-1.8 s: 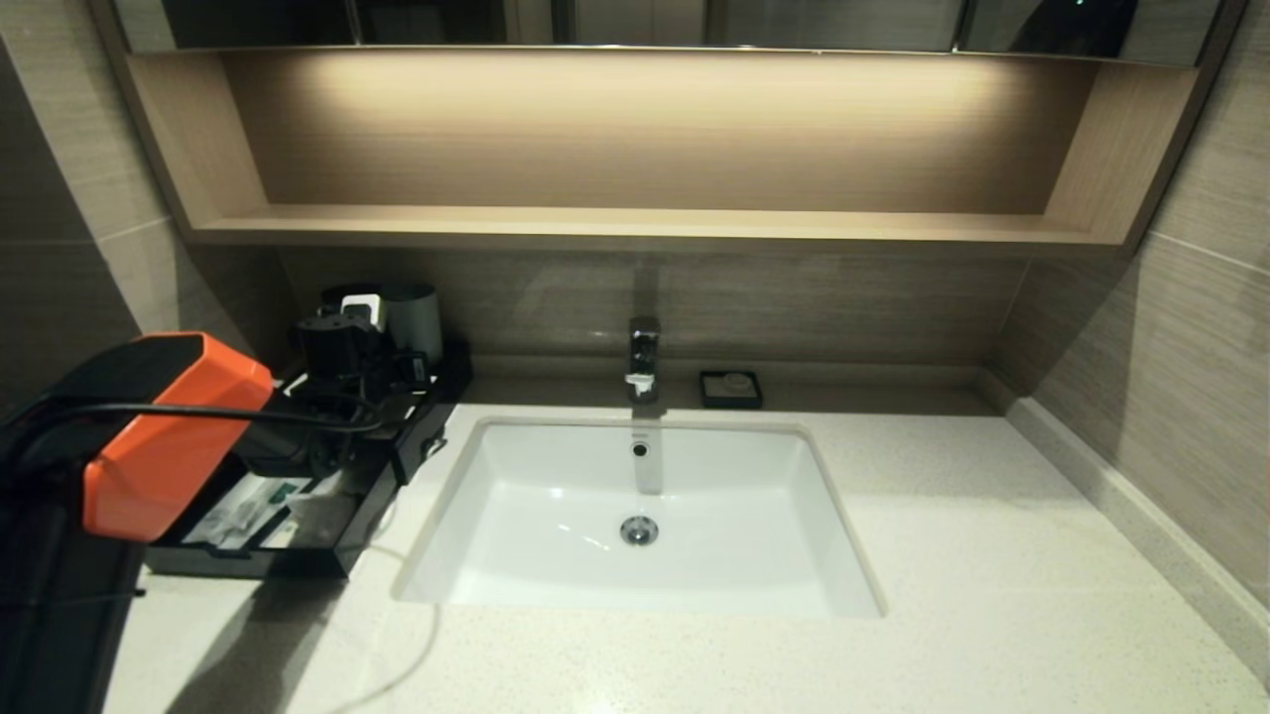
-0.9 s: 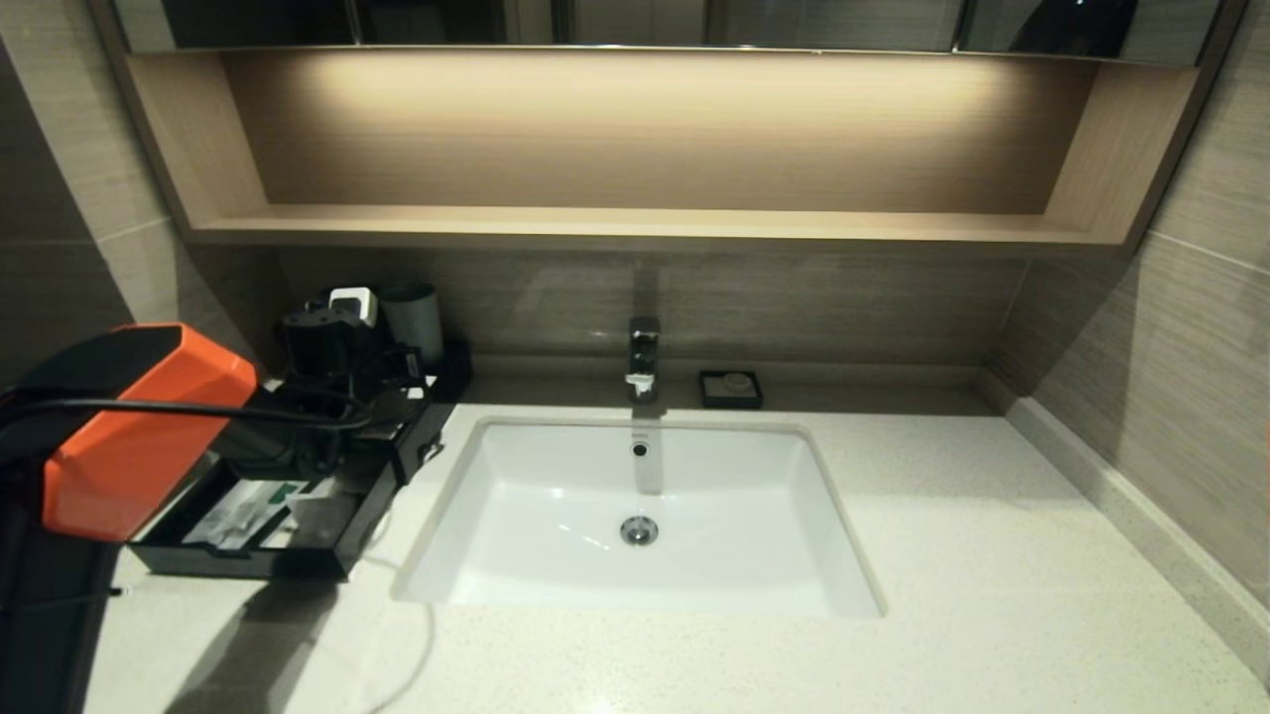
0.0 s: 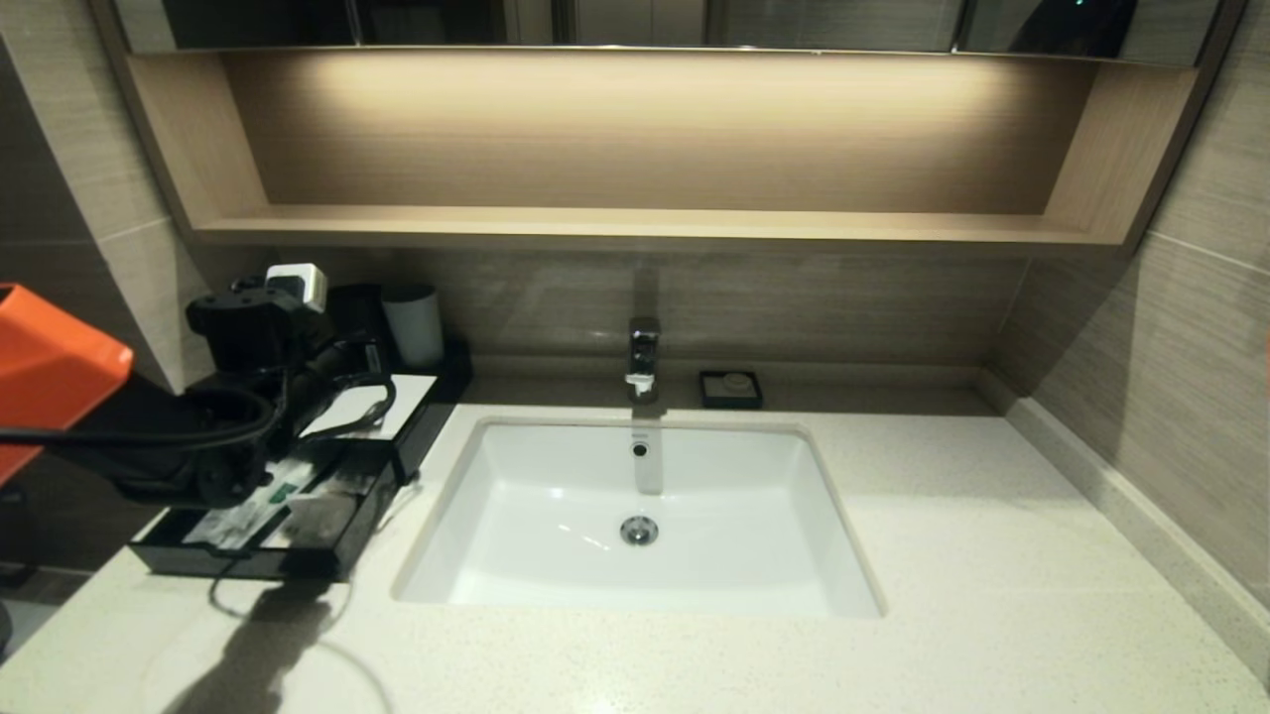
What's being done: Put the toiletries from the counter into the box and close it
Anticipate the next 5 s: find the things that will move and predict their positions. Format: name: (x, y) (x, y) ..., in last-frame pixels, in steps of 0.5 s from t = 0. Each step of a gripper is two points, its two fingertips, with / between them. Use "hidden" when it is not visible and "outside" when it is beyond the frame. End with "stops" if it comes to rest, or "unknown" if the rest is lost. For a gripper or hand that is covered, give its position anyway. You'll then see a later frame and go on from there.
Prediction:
robot's left gripper: (359, 338)/(361, 338) (335, 370)/(337, 370) (282, 413)/(284, 412) (245, 442)/(248, 442) (204, 485)/(207, 484) (133, 538)/(137, 537) (118, 601)/(122, 600) (153, 614)/(156, 613) (185, 611)/(188, 610) (195, 604)/(198, 603) (206, 597)/(209, 596)

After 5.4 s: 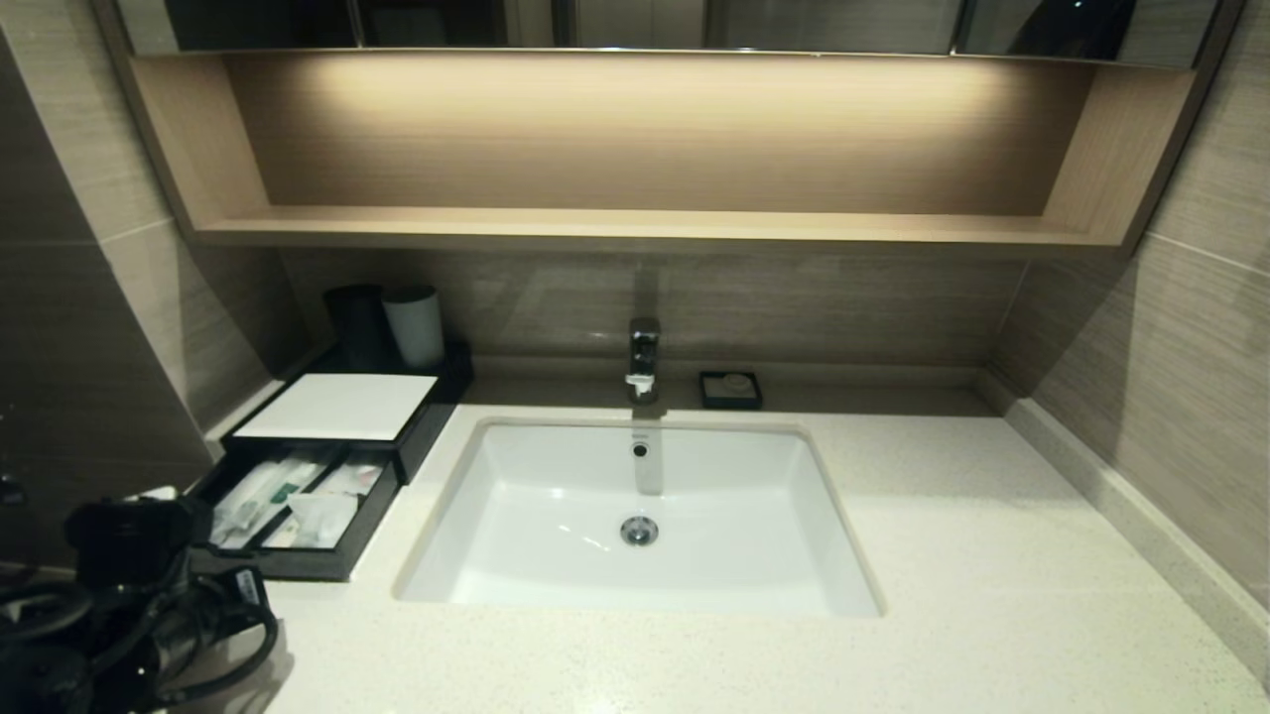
black toiletry box drawer: (278, 506) (278, 506) (280, 504) (286, 497) (292, 489) (299, 480) (307, 469) (312, 462) (317, 454) (322, 447) (325, 443)
robot's left gripper: (216, 600)/(219, 599) (223, 589)/(226, 588) (236, 576)/(239, 575) (243, 567)/(246, 566) (249, 555)/(252, 554) (272, 546)/(275, 545) (281, 528)/(284, 527) (288, 515)/(291, 514) (294, 502)/(297, 501) (305, 497)/(307, 496) (307, 489)/(309, 488)

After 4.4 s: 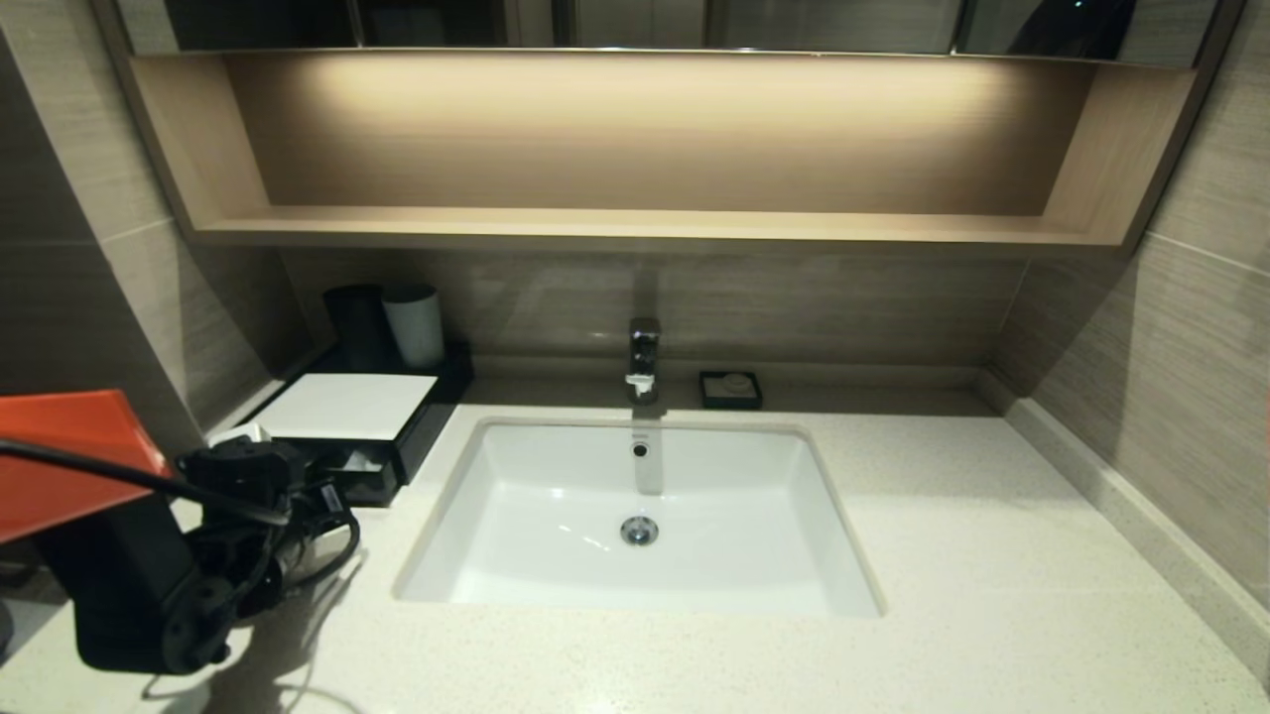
robot's left gripper: (304, 499)/(306, 498) (307, 492)/(310, 491) (308, 481)/(310, 481) (310, 471)/(312, 470) (312, 463)/(314, 462) (313, 456)/(316, 455) (312, 457)/(314, 456) (311, 472)/(313, 471) (319, 471)/(321, 470) (321, 467)/(323, 467) (313, 482)/(315, 481)

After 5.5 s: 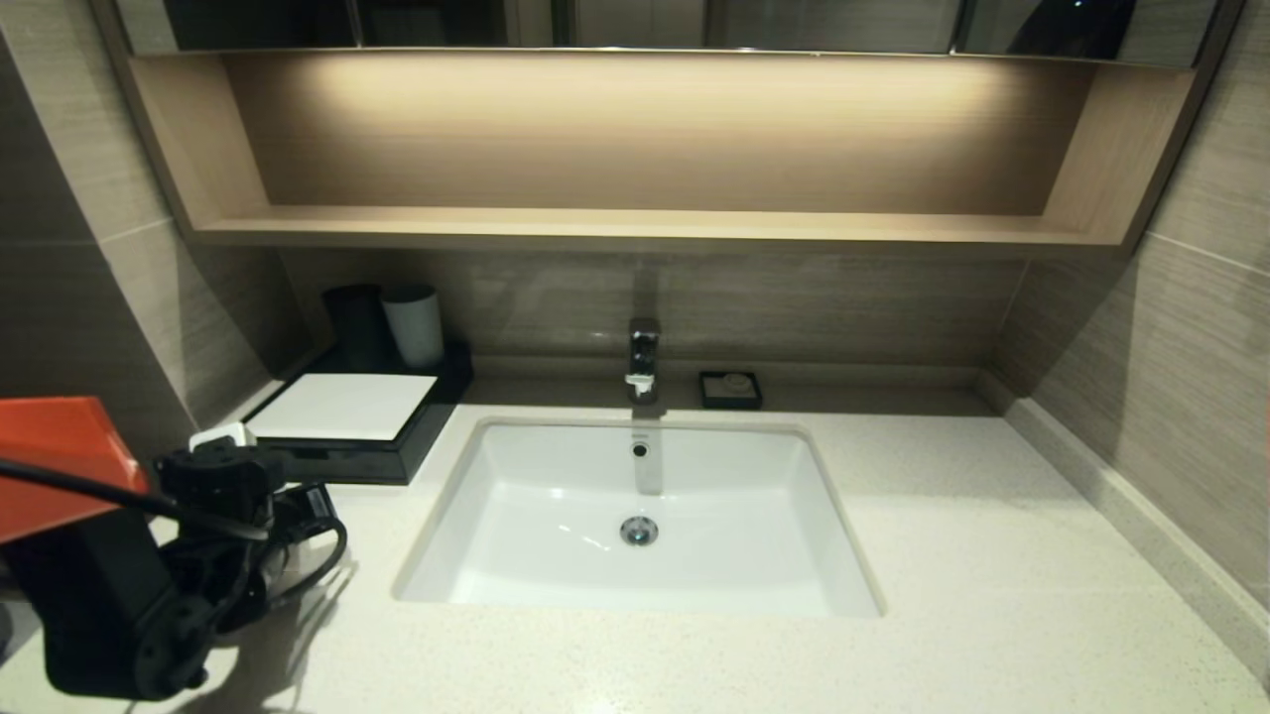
robot's left gripper: (285, 499)/(288, 498) (241, 474)/(244, 473) (203, 433)/(207, 433) (156, 429)/(160, 429) (64, 483)/(69, 483) outside outside outside outside outside outside

